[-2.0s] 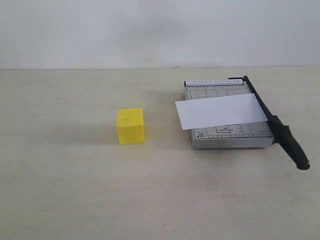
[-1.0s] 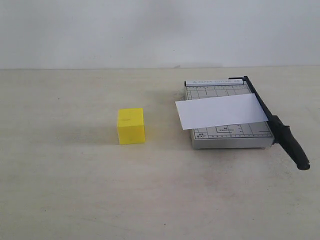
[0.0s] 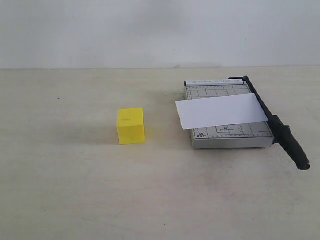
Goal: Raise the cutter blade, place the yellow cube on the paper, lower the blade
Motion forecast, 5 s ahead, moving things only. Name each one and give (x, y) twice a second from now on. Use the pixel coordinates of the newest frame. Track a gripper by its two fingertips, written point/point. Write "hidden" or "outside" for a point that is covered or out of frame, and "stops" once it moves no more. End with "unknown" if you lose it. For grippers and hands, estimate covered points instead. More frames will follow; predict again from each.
black cutter blade with handle: (279, 127) (279, 127) (279, 127) (279, 127) (279, 127) (279, 126) (280, 121) (283, 103) (283, 101) stops
robot's right gripper: outside outside outside (301, 118)/outside (289, 142)/(319, 142) (288, 152)/(313, 152) (296, 143)/(308, 143) (308, 103)/outside (293, 82)/(319, 80) outside outside

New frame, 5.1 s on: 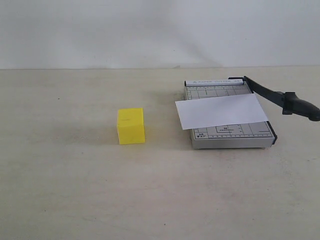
robot's left gripper: outside outside outside (66, 55)/(67, 55) (163, 73)/(164, 74) (188, 98)/(189, 99) (204, 83)/(205, 84) (210, 97)/(211, 98) (208, 107)/(209, 108) (210, 110)/(211, 111) (219, 111)/(220, 112)

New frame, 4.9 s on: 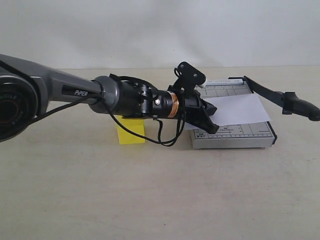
yellow cube: (131, 126) (131, 126) (131, 126) (131, 126) (131, 126) (131, 126) (131, 126) (131, 126) (131, 126) (130, 126) (133, 119)
white paper sheet: (223, 112) (235, 113) stops
robot's left gripper: (214, 111)/(215, 112) (225, 107)/(226, 108) (211, 72)/(217, 76) (140, 62)/(160, 66) (93, 91)/(117, 94) (113, 100)/(141, 98) (112, 106)/(153, 103) (112, 118)/(152, 117) (111, 120)/(150, 120) (108, 123)/(146, 125) (112, 120)/(139, 121)

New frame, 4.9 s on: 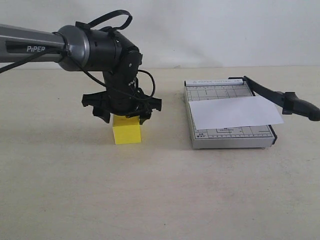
yellow cube: (127, 126) (155, 92) (213, 81) (214, 93) (214, 100) (214, 101) (217, 97) (220, 95) (224, 97) stops
robot's left gripper: (111, 119)/(142, 121) (144, 86)/(170, 88) (200, 70)/(229, 74) (203, 84)/(229, 91) (204, 90)/(230, 97) (205, 90)/(230, 98) (207, 85)/(233, 92) (210, 80)/(236, 86) (209, 79)/(237, 86) (209, 71)/(239, 79) (190, 13)/(194, 13)

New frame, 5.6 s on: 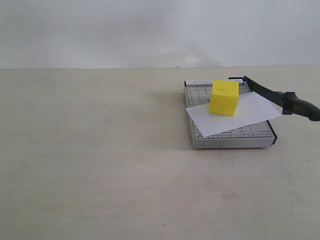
black cutter blade with handle: (283, 100) (283, 100) (283, 100) (283, 100) (283, 101) (282, 108) (281, 116) (280, 123) (279, 126) stops
robot's left gripper: outside (23, 62)/(25, 62) outside outside outside outside outside outside outside stops
robot's right gripper: outside outside outside outside (305, 96)/outside (309, 101)/outside (305, 126)/(317, 127) (304, 142)/(315, 143) (303, 146)/(315, 147) (301, 151)/(313, 151) (296, 151)/outside

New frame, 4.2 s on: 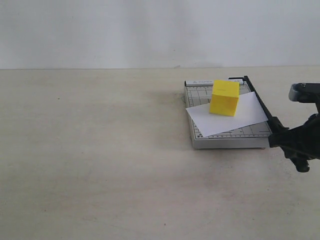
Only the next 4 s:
robot's right gripper: (302, 150)/(314, 151) (295, 167)/outside (304, 117)/outside outside outside outside outside stops

